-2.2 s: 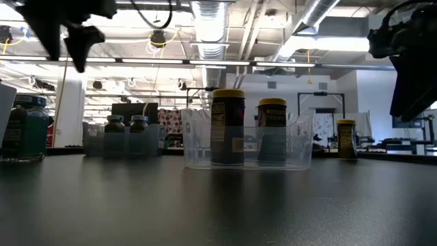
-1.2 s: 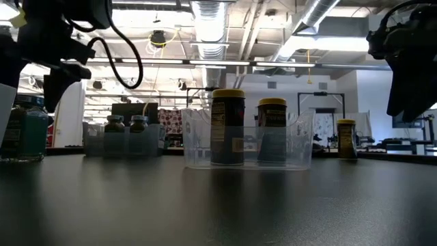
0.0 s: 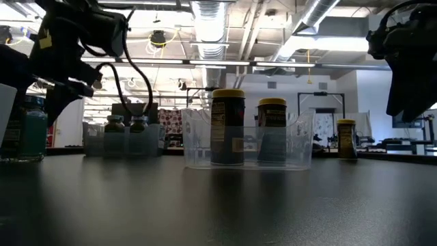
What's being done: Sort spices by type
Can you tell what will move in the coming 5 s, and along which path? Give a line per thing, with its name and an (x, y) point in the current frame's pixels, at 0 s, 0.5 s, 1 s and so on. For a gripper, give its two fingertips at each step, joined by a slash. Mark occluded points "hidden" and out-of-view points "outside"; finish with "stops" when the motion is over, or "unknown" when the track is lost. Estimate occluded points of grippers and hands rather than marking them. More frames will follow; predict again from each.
green spice bottle with teal cap: (25, 128) (26, 127) (32, 121) (109, 76) (121, 93) (112, 112) (106, 122) (107, 125) (105, 128) (101, 132) (101, 133)
robot's left gripper: (41, 123)/(6, 116) (40, 126)/(6, 120) (36, 118)/(14, 114) (113, 76)/(104, 72) (128, 95)/(120, 92) (115, 111)/(108, 108) (107, 121)/(100, 118) (109, 122)/(100, 120) (105, 129)/(97, 127) stops

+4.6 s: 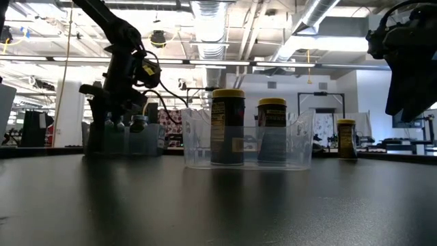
green spice bottle with teal cap: (100, 133) (102, 133) (104, 133) (107, 133) stops
robot's left gripper: (106, 131)/(98, 130) (105, 131)/(96, 129) (110, 129)/(102, 127) (109, 129)/(101, 127) (112, 129)/(103, 127) (111, 128)/(102, 127) (111, 128)/(101, 127) (111, 124)/(103, 124) (118, 116)/(111, 115) (139, 95)/(135, 96) (165, 72)/(165, 72)

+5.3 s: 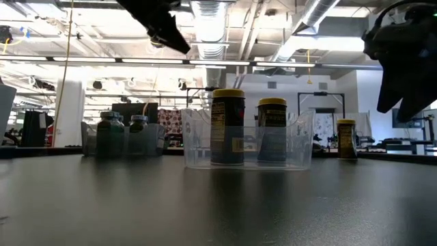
robot's left gripper: (187, 53)/(189, 51) (195, 41)/(198, 38) (200, 33)/(202, 24) (205, 27)/(201, 6) (196, 46)/(187, 22) (148, 35)/(126, 6) (116, 10)/outside (114, 14)/outside (115, 13)/outside (115, 12)/outside (119, 9)/outside
robot's right gripper: (380, 113)/(402, 122) (382, 113)/(407, 124) (389, 117)/(421, 126) (426, 108)/outside outside outside outside outside outside outside (305, 33)/(323, 42)

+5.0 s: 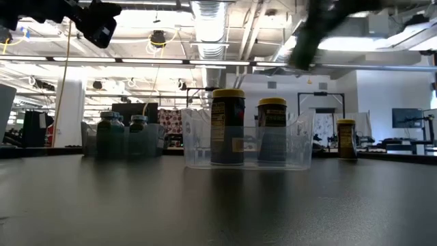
green spice bottle with teal cap: (306, 46) (268, 90) (244, 119) (243, 125) (242, 131) (242, 135) stops
robot's left gripper: (119, 9)/outside (152, 23)/(138, 1) (157, 38)/(153, 21) (158, 44)/(157, 30) (157, 46)/(156, 32) (157, 47)/(156, 33) (157, 48)/(156, 33) (153, 60)/(153, 43) (153, 60)/(154, 44) (163, 59)/(171, 45) (203, 71)/(217, 64)
robot's right gripper: (305, 33)/(323, 42) (237, 71)/(248, 78) (242, 125)/(253, 127) (238, 128)/(250, 129) (236, 127)/(248, 129) (237, 126)/(250, 127) (256, 80)/(270, 84) (293, 38)/(305, 53) (360, 67)/(365, 84) (339, 101)/(345, 111) (314, 103)/(323, 111)

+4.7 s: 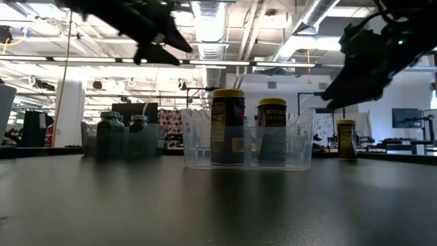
robot's left gripper: (180, 62)/(191, 51) (221, 70)/(236, 62) (232, 72)/(250, 63) (234, 74)/(254, 60) (225, 89)/(244, 74) (228, 107)/(251, 100) (228, 118)/(251, 112) (231, 116)/(254, 111) (232, 128)/(257, 125) (230, 134)/(254, 131) (232, 134)/(252, 132)
robot's right gripper: (322, 98)/(328, 108) (315, 105)/(323, 111) (321, 104)/(325, 112) (321, 104)/(325, 112) (320, 107)/(325, 114) (320, 108)/(325, 116) (321, 108)/(327, 116) (321, 107)/(327, 116) (324, 110)/(329, 118) (328, 112)/(332, 120) (328, 113)/(332, 120)

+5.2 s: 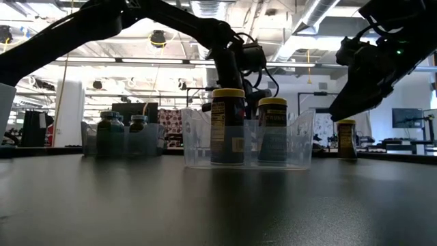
green spice bottle with teal cap: (242, 135) (242, 135) (242, 135) (242, 120) (227, 77) (192, 70) (162, 66) (145, 81) (149, 81) (147, 82) (143, 84)
robot's left gripper: (232, 135)/(250, 132) (233, 134)/(247, 133) (236, 134)/(249, 132) (237, 122)/(249, 120) (222, 83)/(232, 80) (189, 65)/(193, 61) (163, 64)/(164, 60) (148, 79)/(145, 76) (149, 80)/(145, 77) stops
robot's right gripper: (328, 112)/(332, 120) (328, 112)/(332, 120) (328, 112)/(332, 120) (330, 114)/(334, 122) (330, 114)/(334, 122) (323, 106)/(328, 117) (321, 106)/(327, 117) (318, 107)/(326, 118) stops

